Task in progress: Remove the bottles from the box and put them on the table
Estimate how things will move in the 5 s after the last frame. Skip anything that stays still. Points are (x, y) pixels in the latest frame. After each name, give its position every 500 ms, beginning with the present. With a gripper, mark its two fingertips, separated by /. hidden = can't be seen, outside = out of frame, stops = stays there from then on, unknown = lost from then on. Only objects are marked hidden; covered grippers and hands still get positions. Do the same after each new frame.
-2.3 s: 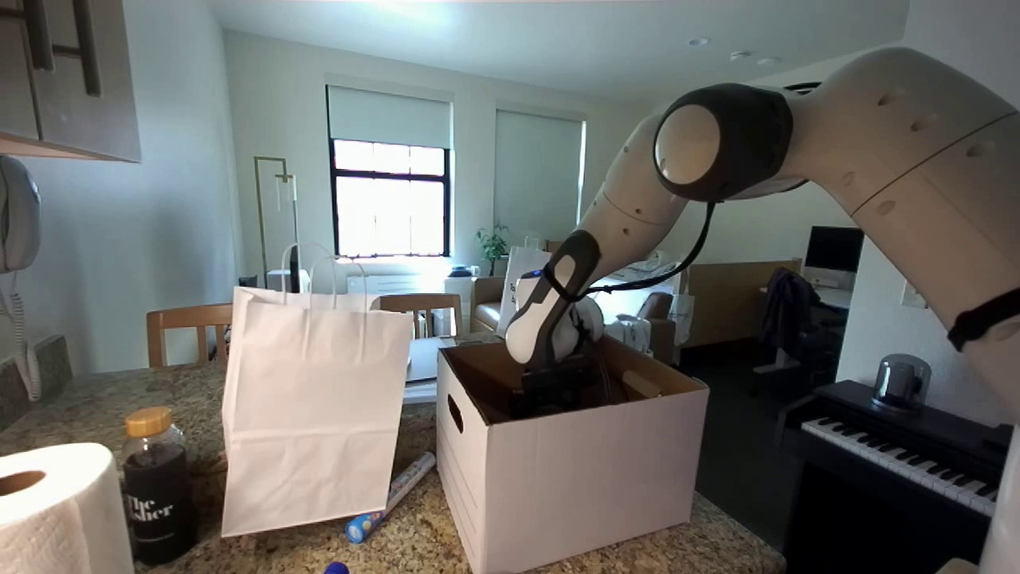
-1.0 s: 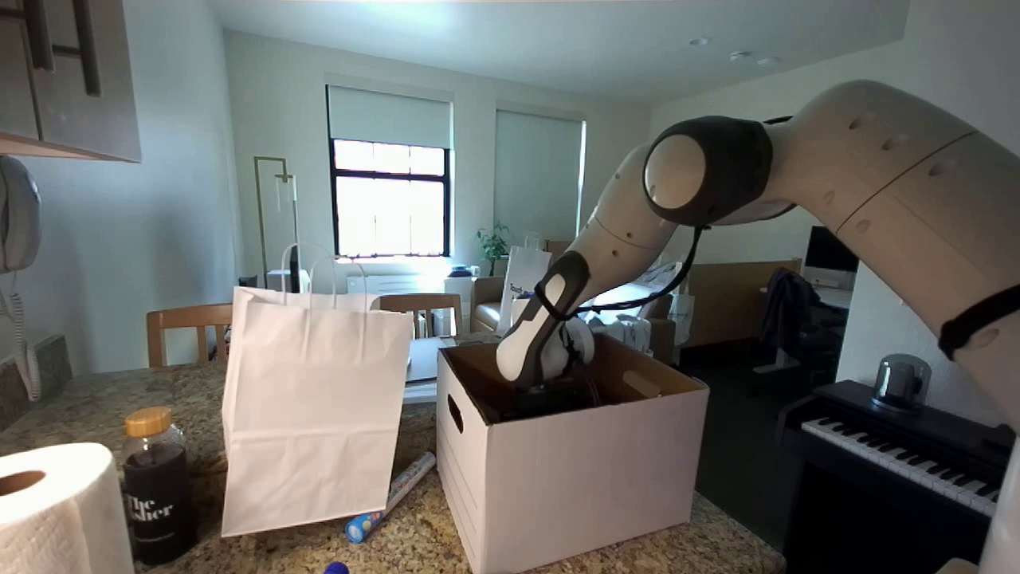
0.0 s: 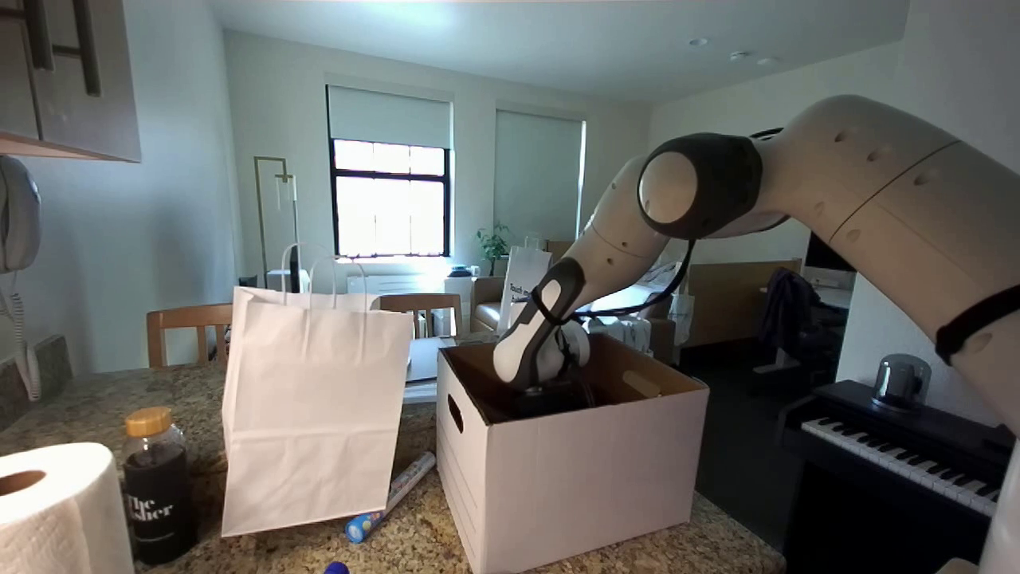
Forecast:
clear plastic bottle with blue cap: hidden hidden hidden (555, 399) (528, 369) (479, 377) (455, 449) (450, 516) (458, 563) (462, 563) hidden
gripper: (548, 459)/(523, 465) (554, 457)/(530, 463) (560, 433)/(531, 439) (564, 410)/(538, 416) (540, 380)/(513, 386) (477, 365)/(445, 369) (452, 432)/(416, 444) (481, 539)/(446, 567) (492, 572)/outside (504, 556)/outside (491, 527)/outside

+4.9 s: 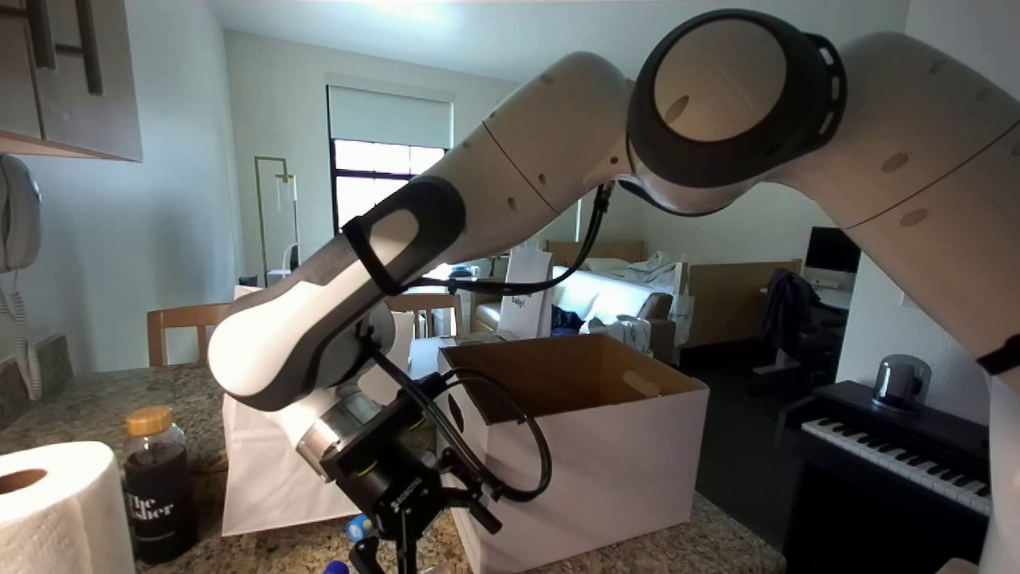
gripper: (496, 531)/outside (473, 507)/(419, 572) (436, 443)/(373, 486) (469, 372)/(410, 387) (555, 341)/(507, 347) (605, 331)/(563, 335) (620, 335)/(579, 340) (601, 350)/(562, 357) (574, 379)/(538, 396) (551, 372)/(515, 393) (547, 366)/(509, 384)

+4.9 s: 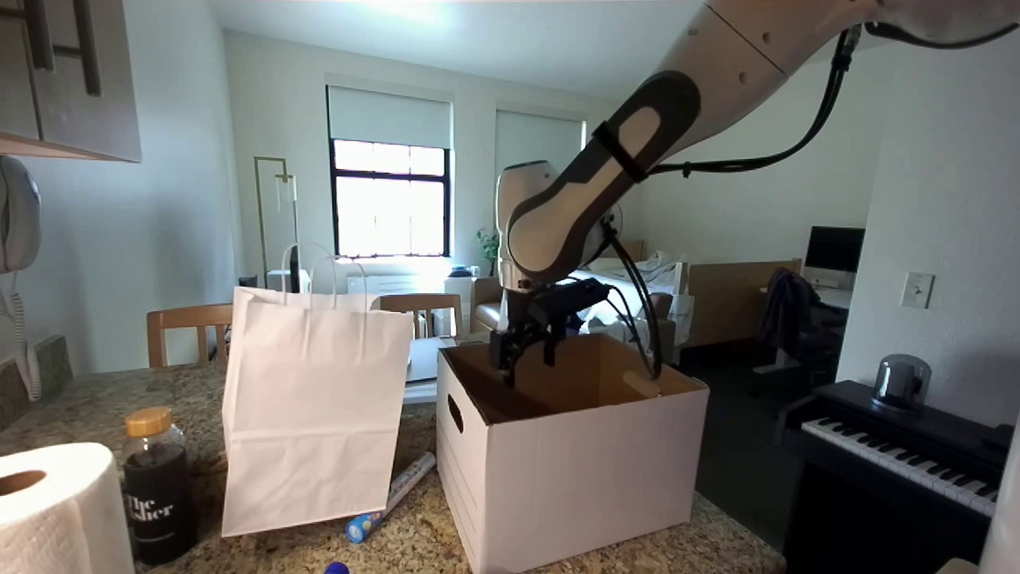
gripper: (548, 366)/(511, 385) (548, 376)/(508, 394) (534, 386)/(493, 407) (545, 378)/(500, 401) (548, 384)/(500, 409) (535, 395)/(489, 413) (540, 395)/(494, 412) (548, 394)/(503, 410) (553, 411)/(508, 430) (549, 425)/(516, 440) (539, 437)/(530, 442)

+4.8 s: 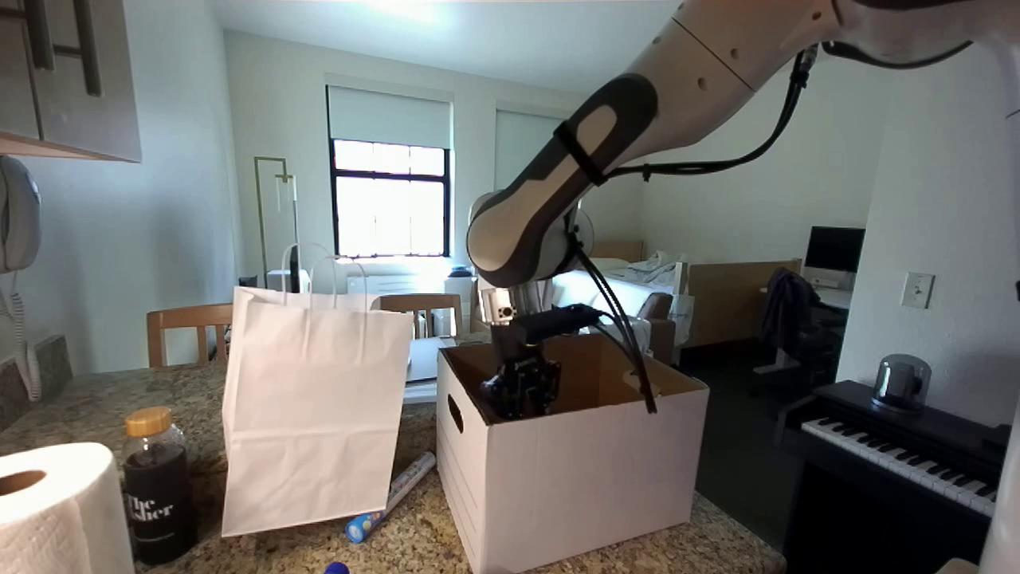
gripper: (543, 432)/(524, 442) (537, 439)/(535, 440) (544, 431)/(523, 443) (551, 419)/(512, 443) (550, 422)/(511, 447) (526, 428)/(504, 441) (517, 429)/(503, 438) (514, 426)/(501, 435) (521, 387)/(508, 396) (541, 258)/(526, 265) (569, 197)/(552, 203)

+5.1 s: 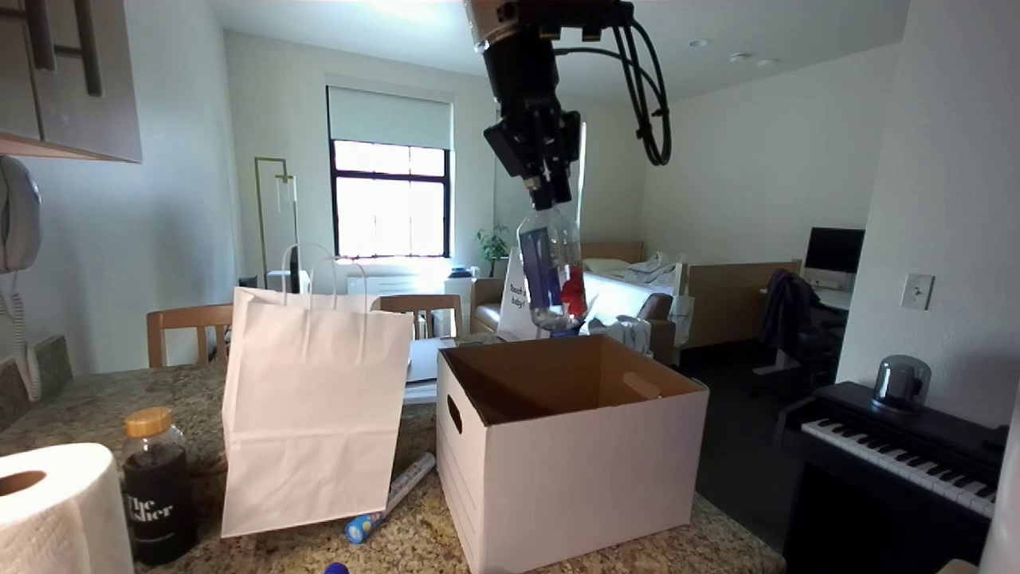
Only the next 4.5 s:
clear bottle with blue and red label: (551, 266) (468, 391) (408, 568) hidden hidden hidden hidden hidden hidden hidden
gripper: (563, 202)/(546, 208) (474, 309)/(445, 319) (436, 504)/(396, 524) outside outside outside outside outside outside (682, 531)/(565, 542)

